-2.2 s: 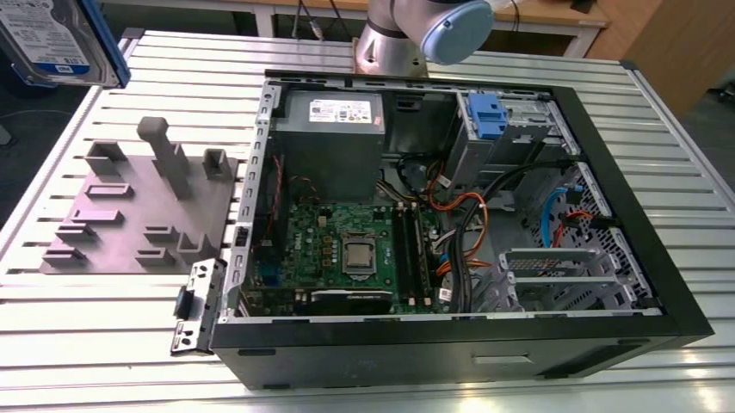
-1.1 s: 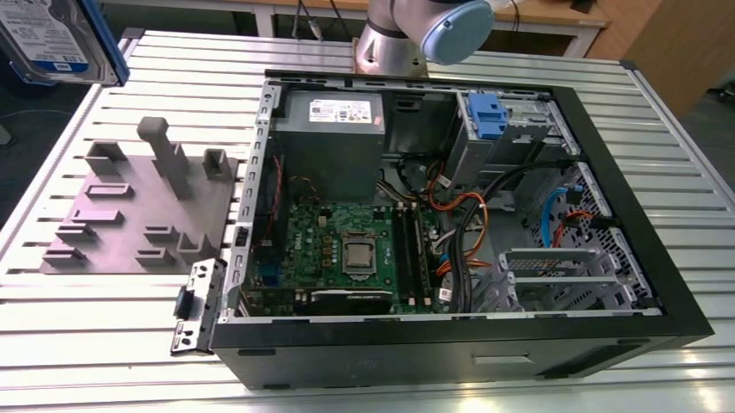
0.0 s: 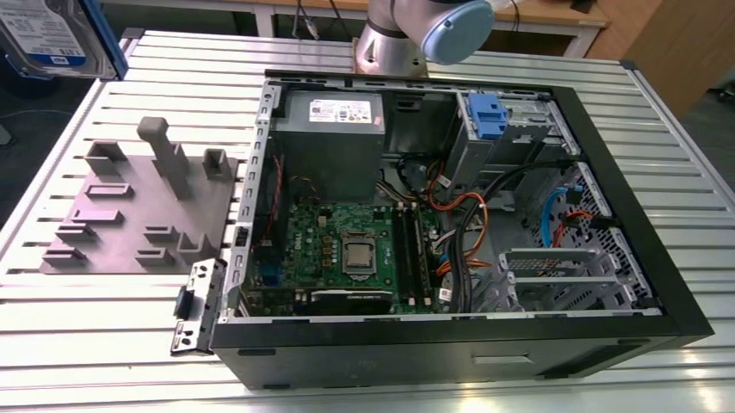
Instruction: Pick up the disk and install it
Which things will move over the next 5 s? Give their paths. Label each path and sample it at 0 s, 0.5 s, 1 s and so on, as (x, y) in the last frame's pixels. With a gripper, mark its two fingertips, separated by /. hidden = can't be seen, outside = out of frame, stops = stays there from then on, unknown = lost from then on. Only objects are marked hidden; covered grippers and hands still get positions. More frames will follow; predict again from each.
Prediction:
hard disk in blue caddy: (49, 30) (54, 31) (57, 31) (57, 31) (61, 31) (65, 31) (69, 32) stops

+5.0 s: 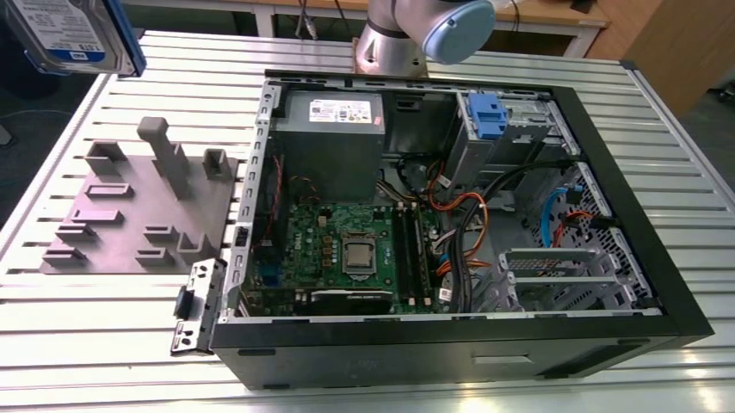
hard disk in blue caddy: (70, 28) (68, 29) (67, 31) (70, 32) (75, 32) (77, 32) (79, 32) (81, 32) (83, 32) (86, 32) (90, 31)

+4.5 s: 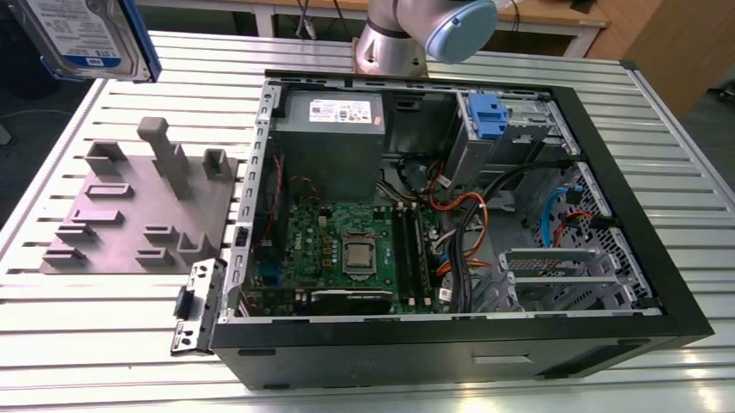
hard disk in blue caddy: (86, 32) (90, 31) (91, 32) (90, 33) (92, 35) (97, 36) (105, 36) (112, 37) (118, 37) (122, 37) (124, 38)

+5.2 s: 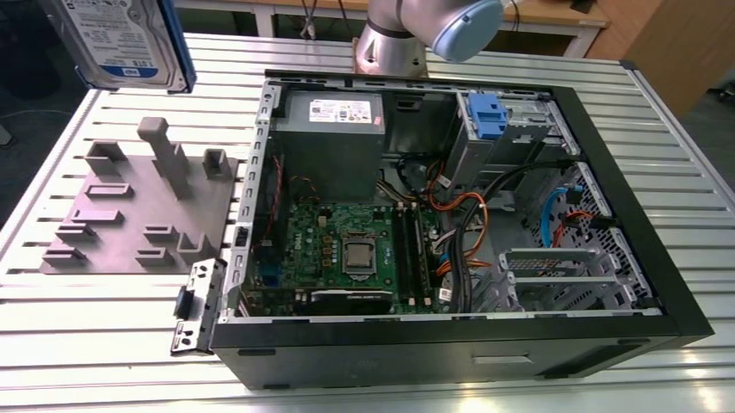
hard disk in blue caddy: (124, 39) (129, 40) (133, 41) (137, 41) (141, 41) (145, 41) (149, 41) (153, 41) (157, 41) (161, 41) (165, 41)

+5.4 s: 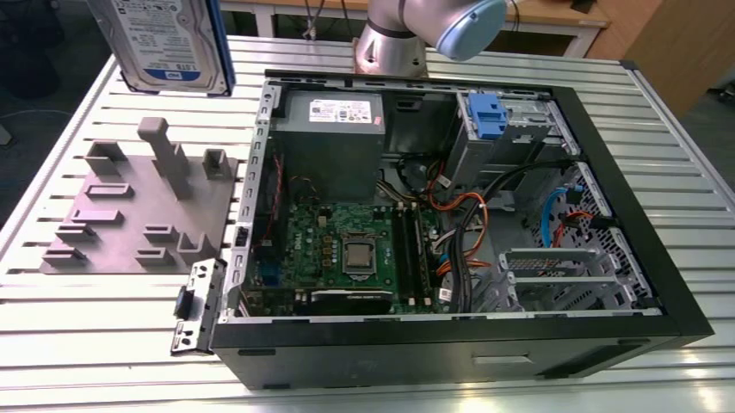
hard disk in blue caddy: (168, 41) (171, 42) (174, 42) (177, 42) (180, 42) (184, 42) (185, 42) (183, 44) (183, 48) (185, 49) (189, 49)
gripper: outside outside outside outside outside outside outside outside outside/(118, 1) outside/(122, 3) outside/(127, 3)

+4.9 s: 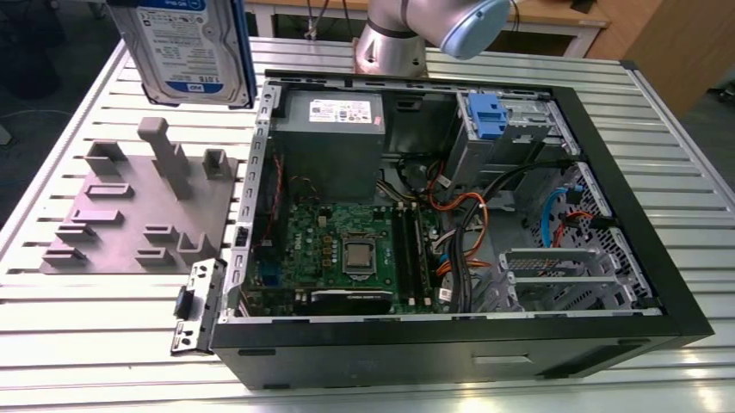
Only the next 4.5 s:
hard disk in blue caddy: (188, 49) (190, 49) (192, 49) (193, 49) (196, 49) (198, 49) (200, 49) stops
gripper: outside/(126, 3) outside/(128, 3) outside/(130, 4) outside/(131, 4) outside/(134, 4) outside/(135, 4) outside/(138, 4) outside/(139, 4) stops

